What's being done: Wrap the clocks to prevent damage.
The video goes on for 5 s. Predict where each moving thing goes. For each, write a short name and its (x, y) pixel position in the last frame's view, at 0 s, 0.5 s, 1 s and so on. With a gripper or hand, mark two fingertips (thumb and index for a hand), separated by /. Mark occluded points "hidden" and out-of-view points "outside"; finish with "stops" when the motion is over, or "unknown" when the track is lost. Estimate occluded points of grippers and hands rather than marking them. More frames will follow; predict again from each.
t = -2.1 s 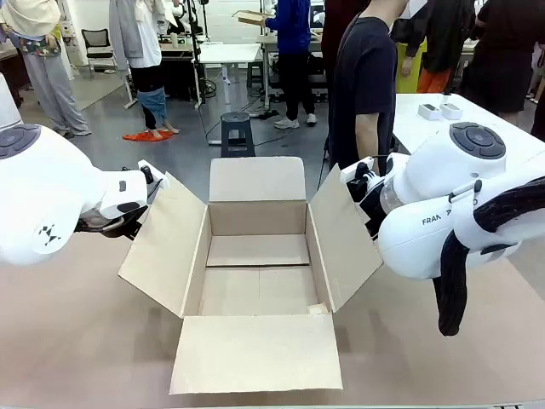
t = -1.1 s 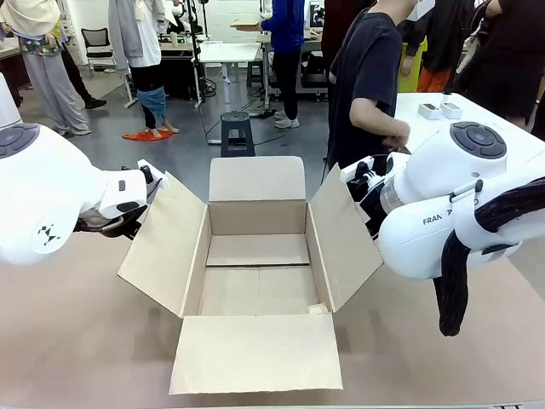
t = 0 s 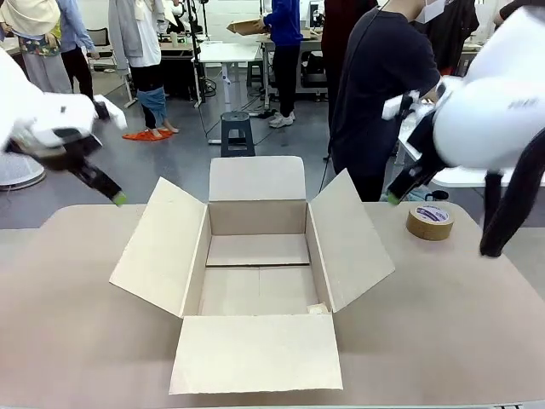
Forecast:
small white clock: hidden hidden (479, 135) (475, 135) (469, 135) (462, 134) (460, 134) (460, 134) (460, 134) hidden hidden
hand on the left: outside outside (489, 133)/(496, 137) (491, 131)/(499, 135) (495, 128)/(504, 132) (499, 126)/(508, 129) (500, 137)/(508, 141) (490, 154)/(496, 159) (449, 154)/(454, 159) (465, 150)/(471, 155) (497, 146)/(504, 150)
hand on the right: outside outside outside outside outside (486, 107)/(497, 112) (466, 112)/(475, 116) (439, 118)/(446, 121) outside outside (438, 109)/(447, 111)
robot's left gripper: (121, 203)/(97, 184) (103, 162)/(81, 141) (108, 163)/(90, 142) (90, 113)/(92, 91) (42, 135)/(51, 114) (16, 138)/(23, 117) (26, 134)/(29, 126) (28, 133)/(29, 130) (33, 135)/(33, 135) (31, 135)/(31, 135) (50, 126)/(50, 126)
robot's right gripper: (420, 182)/(391, 201) (430, 153)/(399, 175) (419, 155)/(394, 174) (419, 107)/(420, 122) (462, 129)/(465, 136) (469, 134)/(470, 142) (464, 139)/(464, 142) (465, 139)/(465, 139) (464, 141)/(464, 141) (465, 143)/(465, 143) (433, 135)/(433, 135)

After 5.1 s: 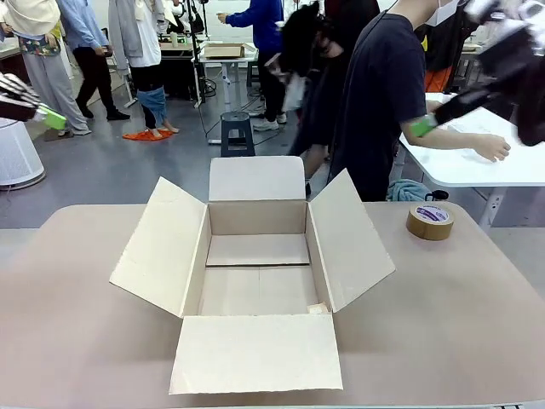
bubble wrap: (467, 137) (467, 133) (467, 129) (468, 125) hidden hidden hidden hidden hidden hidden hidden
hand on the left: (503, 145)/(510, 149) (487, 136)/(494, 139) (470, 127)/(479, 129) (461, 123)/(469, 124) outside outside outside outside outside outside outside
hand on the right: (438, 109)/(447, 111) outside outside (466, 104)/(476, 107) outside outside outside outside outside outside outside
robot's left gripper: (65, 123)/(65, 123) (119, 156)/(119, 156) (126, 169)/(126, 169) (135, 163)/(135, 163) (145, 193)/(145, 193) (165, 218)/(165, 217) (155, 248)/(155, 248) (148, 259)/(148, 259) (158, 260)/(157, 260) stops
robot's right gripper: (409, 133)/(408, 133) (349, 183)/(349, 183) (349, 181)/(349, 182) (348, 188)/(348, 188) (360, 214)/(359, 214) (365, 227)/(364, 227) (371, 242)/(370, 242) (375, 256)/(375, 256) (369, 270)/(369, 270) stops

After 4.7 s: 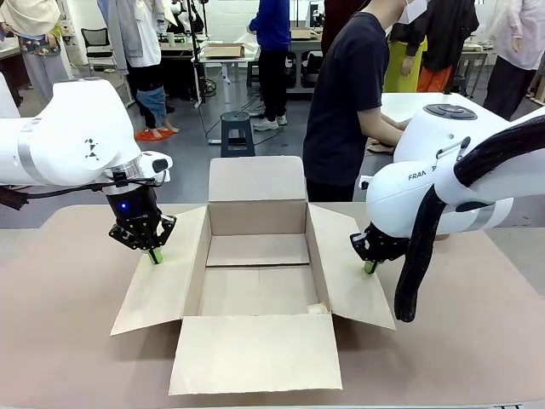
bubble wrap: hidden hidden hidden (339, 145) (299, 126) (255, 222) (258, 262) stops
hand on the left: outside outside (386, 124)/(392, 131) (330, 129)/(331, 137) (280, 107)/(278, 116) (243, 192)/(220, 217) (244, 245)/(232, 271) outside outside outside outside
hand on the right: outside outside (380, 123)/(392, 123) (338, 126)/(349, 134) (324, 113)/(324, 128) (271, 193)/(295, 222) (267, 238)/(295, 264) (291, 220)/(306, 237) (310, 205)/(315, 215) (309, 204)/(314, 214) (305, 198)/(308, 205)
robot's left gripper: (157, 261)/(157, 261) (157, 261)/(157, 261) (157, 261)/(157, 261) (157, 261)/(157, 261) (157, 261)/(157, 261) (157, 261)/(157, 261) (157, 261)/(157, 261) (157, 261)/(157, 261) (158, 258)/(158, 258) (133, 206)/(132, 206) (79, 194)/(79, 194)
robot's right gripper: (369, 269)/(369, 269) (369, 269)/(369, 269) (369, 269)/(369, 269) (369, 269)/(369, 269) (369, 269)/(369, 269) (369, 269)/(369, 269) (369, 269)/(369, 269) (369, 269)/(369, 269) (369, 265)/(368, 265) (392, 208)/(392, 208) (434, 209)/(434, 209)

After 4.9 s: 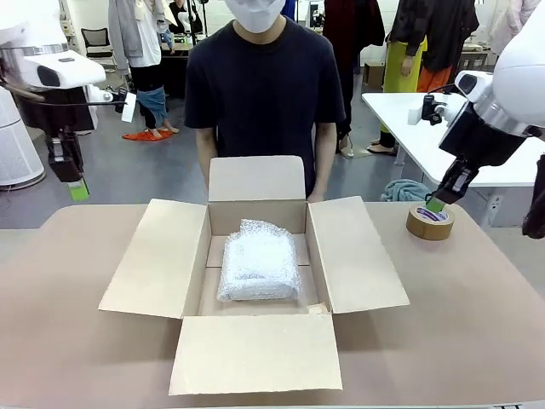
hand on the left: outside outside outside (219, 224)/(209, 234) (183, 309)/(161, 317) (194, 249)/(183, 269) (204, 198)/(200, 222) (207, 192)/(202, 203) (213, 207)/(209, 217) outside outside
hand on the right: (307, 203)/(311, 213) (300, 178)/(294, 172) (281, 184)/(280, 183) (265, 200)/(272, 211) (265, 204)/(275, 217) (266, 223)/(290, 245) (268, 238)/(301, 267) stops
robot's left gripper: (82, 199)/(82, 199) (76, 196)/(76, 196) (59, 200)/(59, 200) stops
robot's right gripper: (431, 209)/(431, 209) (434, 209)/(433, 210) (447, 221)/(447, 221) (449, 223)/(450, 223) (450, 222)/(450, 222) (450, 222)/(450, 222) (450, 222)/(450, 222) (450, 222)/(450, 222) (450, 222)/(450, 222) (441, 239)/(442, 239) (433, 257)/(433, 258)

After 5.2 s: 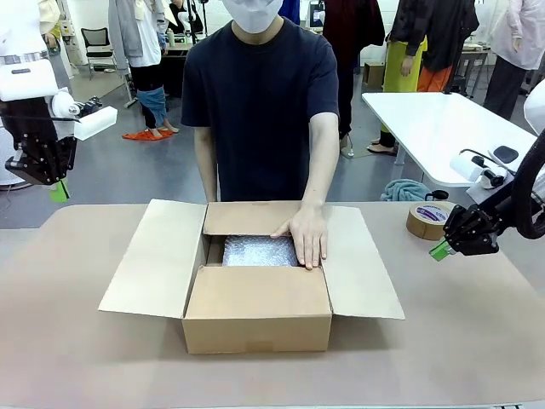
cardboard box: (255, 274) (255, 274) (255, 274) (256, 273) (257, 272) (267, 272) (276, 275) stops
hand on the right: (272, 236)/(301, 264) (272, 238)/(301, 268) (272, 238)/(301, 268) (271, 238)/(301, 268) (271, 239)/(301, 268) (271, 239)/(301, 268) (271, 239)/(300, 268) (276, 214)/(294, 235) outside outside outside
robot's left gripper: (60, 201)/(60, 201) (75, 207)/(75, 207) (85, 259)/(85, 259) (128, 270)/(128, 270) (150, 250)/(150, 250) (185, 231)/(186, 231) (219, 247)/(219, 247) stops
robot's right gripper: (434, 257)/(434, 257) (436, 257)/(436, 257) (436, 257)/(436, 258) (436, 257)/(436, 258) (436, 257)/(436, 258) (436, 257)/(436, 258) (436, 257)/(436, 258) (436, 257)/(436, 258) (436, 257)/(436, 258) (436, 257)/(436, 258) (422, 255)/(422, 255)

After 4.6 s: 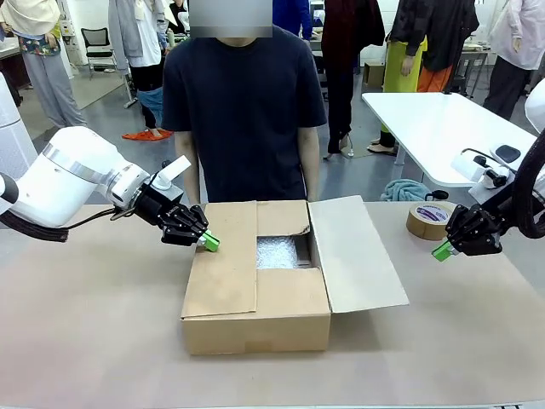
robot's right gripper: (436, 257)/(436, 258) (415, 258)/(415, 258) (385, 243)/(385, 243) (376, 228)/(376, 228) (386, 226)/(386, 226) (394, 252)/(394, 253) (376, 270)/(377, 271) (374, 273)/(374, 273) (384, 270)/(384, 271) (370, 264)/(370, 264) (354, 239)/(354, 239)

